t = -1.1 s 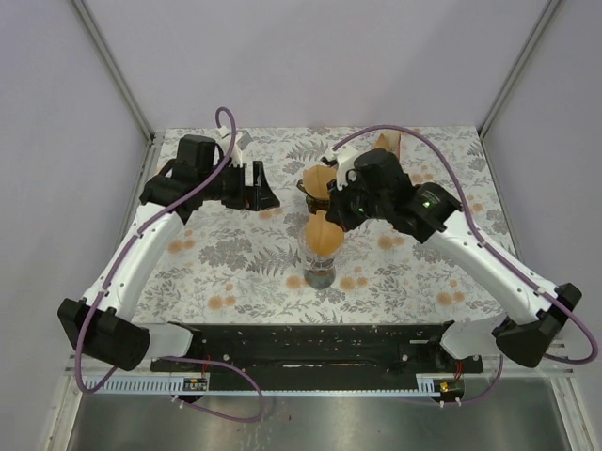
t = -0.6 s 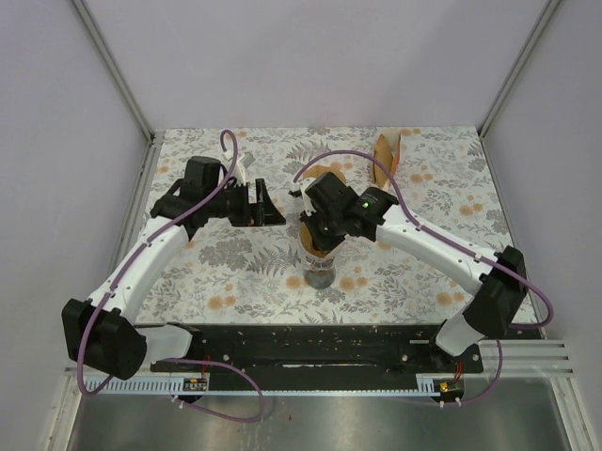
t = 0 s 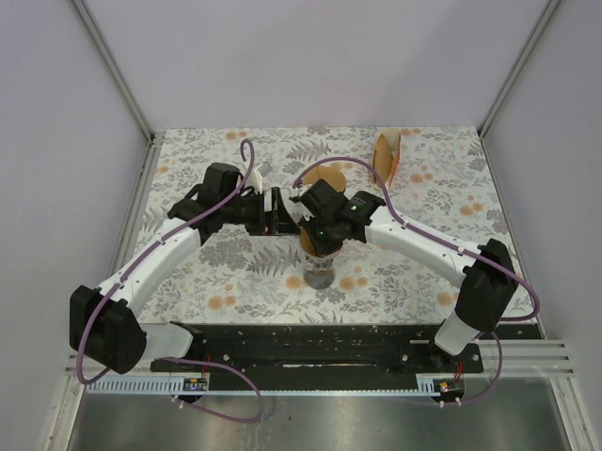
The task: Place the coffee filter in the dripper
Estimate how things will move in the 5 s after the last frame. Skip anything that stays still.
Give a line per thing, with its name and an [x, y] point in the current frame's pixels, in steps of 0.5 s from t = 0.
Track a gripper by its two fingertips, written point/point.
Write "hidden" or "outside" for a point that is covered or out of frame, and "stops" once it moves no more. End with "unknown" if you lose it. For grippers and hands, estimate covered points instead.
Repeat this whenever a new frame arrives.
robot's left gripper: [284, 233]/[301, 232] [293, 236]/[305, 234] [301, 234]/[305, 233] [297, 230]/[305, 229] [301, 233]/[305, 233] stops
robot's right gripper: [318, 252]/[318, 252] [317, 252]/[317, 252] [317, 252]/[317, 252] [317, 252]/[317, 252] [317, 252]/[317, 252] [317, 250]/[317, 250] [317, 244]/[317, 244] [319, 237]/[319, 237] [323, 224]/[339, 216] [332, 234]/[342, 231] [331, 237]/[336, 236]

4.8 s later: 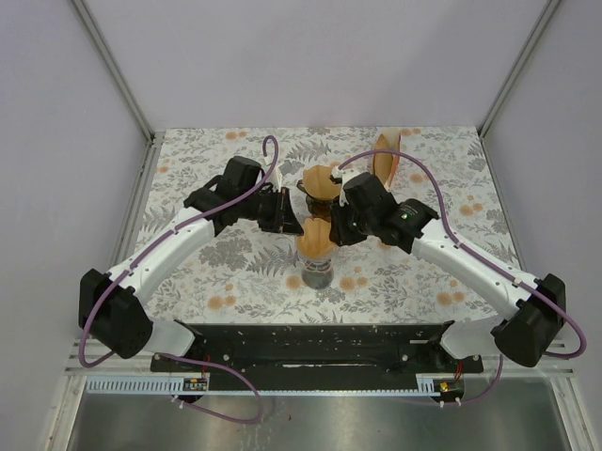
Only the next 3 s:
robot's left gripper: [302, 232]/[303, 232] [301, 231]/[302, 232] [298, 227]/[305, 228] [292, 219]/[307, 222] [220, 176]/[250, 178] [171, 212]/[201, 206] [172, 222]/[201, 218]
robot's right gripper: [331, 237]/[337, 235] [329, 238]/[335, 236] [326, 240]/[336, 236] [321, 232]/[342, 223] [372, 190]/[405, 187] [417, 208]/[448, 217] [417, 212]/[447, 220]

